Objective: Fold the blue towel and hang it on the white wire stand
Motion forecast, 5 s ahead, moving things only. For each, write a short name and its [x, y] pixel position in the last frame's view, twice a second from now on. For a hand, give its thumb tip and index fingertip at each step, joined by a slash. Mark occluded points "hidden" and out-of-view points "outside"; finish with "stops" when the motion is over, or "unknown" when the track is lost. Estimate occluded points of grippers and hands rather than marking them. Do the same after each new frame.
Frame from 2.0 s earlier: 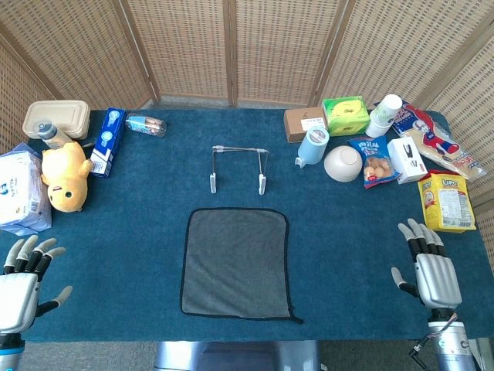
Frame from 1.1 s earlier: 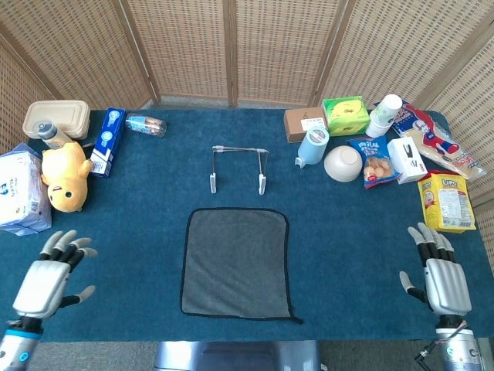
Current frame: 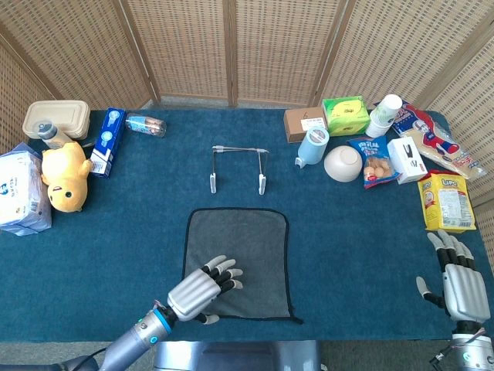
blue and grey towel: [236, 264] [236, 264] [236, 264] [236, 263] [236, 262] [236, 261] [236, 261] [237, 259] [237, 253] [237, 245] [237, 240]
left hand: [218, 317]/[242, 287] [232, 324]/[254, 294] [235, 320]/[256, 291] [237, 316]/[258, 288] [239, 309]/[257, 283] [241, 303]/[252, 287] [242, 300]/[248, 290] [242, 292]/[244, 287] [239, 272]/[240, 267] [235, 251]/[237, 245] [239, 237]/[242, 232]
right hand: [418, 277]/[428, 233] [429, 282]/[442, 239] [435, 284]/[449, 240] [439, 286]/[453, 241] [440, 287]/[456, 243] [442, 288]/[457, 244] [444, 289]/[459, 245] [446, 290]/[462, 246] [448, 291]/[466, 248] [449, 292]/[467, 249] [452, 294]/[471, 252]

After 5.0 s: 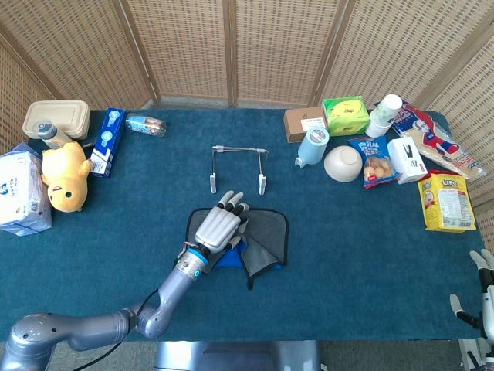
left hand: [239, 237]/[242, 232] [241, 230]/[242, 224] [243, 224]/[245, 220] [244, 229]/[258, 199] [235, 236]/[252, 200] [221, 246]/[238, 213] [205, 258]/[222, 225] [203, 253]/[220, 220] [208, 243]/[224, 207] [207, 226]/[218, 193] [203, 222]/[210, 189]
right hand: [452, 294]/[471, 252] [453, 295]/[472, 252] [454, 296]/[474, 253] [453, 297]/[473, 253] [445, 294]/[463, 251] [436, 291]/[452, 248] [434, 291]/[450, 247] [438, 293]/[455, 249] [442, 295]/[459, 251] stops

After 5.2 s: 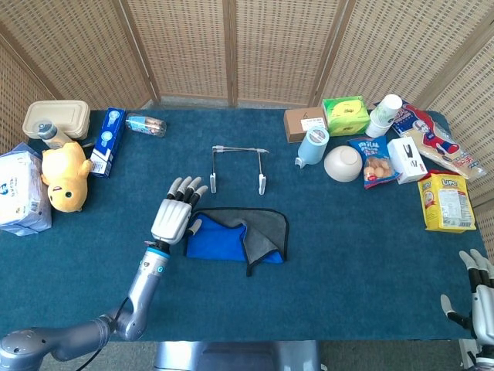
left hand: [201, 220]/[207, 188] [211, 230]/[221, 197] [211, 224]/[220, 192] [208, 218]/[216, 186] [203, 224]/[211, 191] [187, 235]/[196, 200] [139, 245]/[145, 209] [110, 250]/[111, 215] [107, 247]/[107, 212] stops
right hand: [442, 295]/[460, 252] [445, 296]/[464, 253] [447, 298]/[467, 254] [446, 298]/[465, 254] [431, 290]/[445, 245] [398, 279]/[402, 231] [335, 271]/[323, 225] [283, 276]/[262, 234] [262, 275]/[241, 237] [253, 270]/[232, 235] [251, 264]/[230, 231]

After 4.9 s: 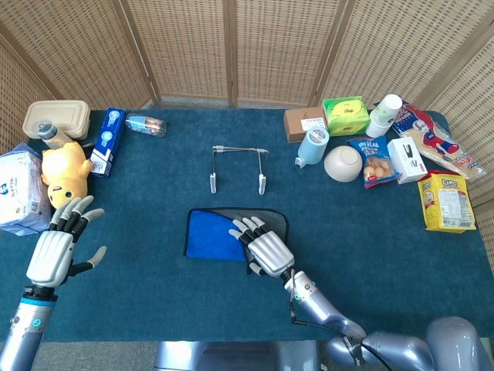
right hand: [250, 264]/[229, 231] [256, 262]/[235, 230] [257, 260]/[235, 228] [259, 251]/[238, 217] [262, 250]/[244, 215] [263, 250]/[246, 212] [275, 242]/[261, 199] [282, 237]/[272, 194] [281, 241]/[270, 199] [276, 250]/[262, 210] [273, 252]/[258, 214]

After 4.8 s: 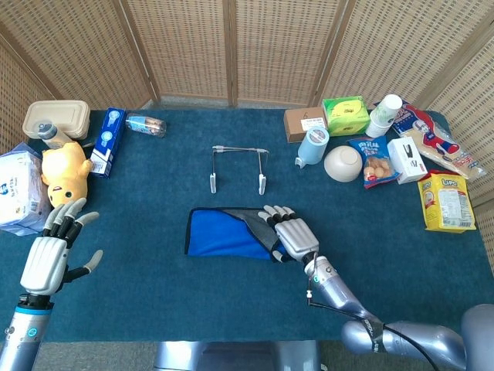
left hand: [102, 250]/[99, 215] [100, 252]/[97, 216] [97, 253]/[93, 216] [97, 253]/[93, 216] [97, 253]/[93, 216] [95, 254]/[92, 217] [94, 260]/[95, 226] [84, 265]/[88, 232] [74, 270]/[77, 239] [86, 256]/[93, 226] [129, 239]/[143, 208]
right hand: [273, 252]/[259, 214] [272, 251]/[256, 214] [269, 247]/[252, 213] [271, 239]/[257, 205] [279, 227]/[268, 193] [286, 220]/[276, 182] [303, 223]/[297, 182] [337, 237]/[333, 193] [371, 252]/[372, 208] [389, 264]/[393, 221] [400, 267]/[409, 222]

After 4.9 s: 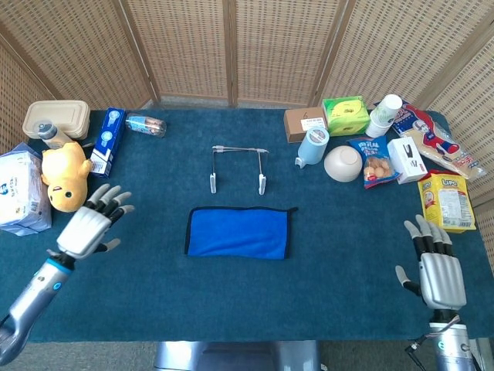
blue and grey towel: [238, 233] [238, 233] [238, 233] [238, 233] [239, 233] [240, 233] [240, 233] [240, 232] [240, 231] [235, 220] [223, 194]
left hand: [120, 240]/[134, 208] [164, 233]/[183, 206] [179, 235]/[198, 210] [186, 234]/[207, 210] [189, 234]/[210, 210] [193, 232]/[209, 216] [196, 230]/[207, 221] [197, 229]/[204, 224] [197, 227]/[200, 225] [198, 217]/[203, 212] [207, 193]/[211, 184]
right hand: [398, 267]/[405, 222] [410, 269]/[423, 225] [418, 272]/[433, 228] [422, 274]/[439, 230] [425, 276]/[443, 232] [427, 277]/[446, 233] [429, 278]/[448, 234] [430, 278]/[448, 234] [430, 279]/[449, 234] [433, 280]/[453, 236] [433, 281]/[454, 238]

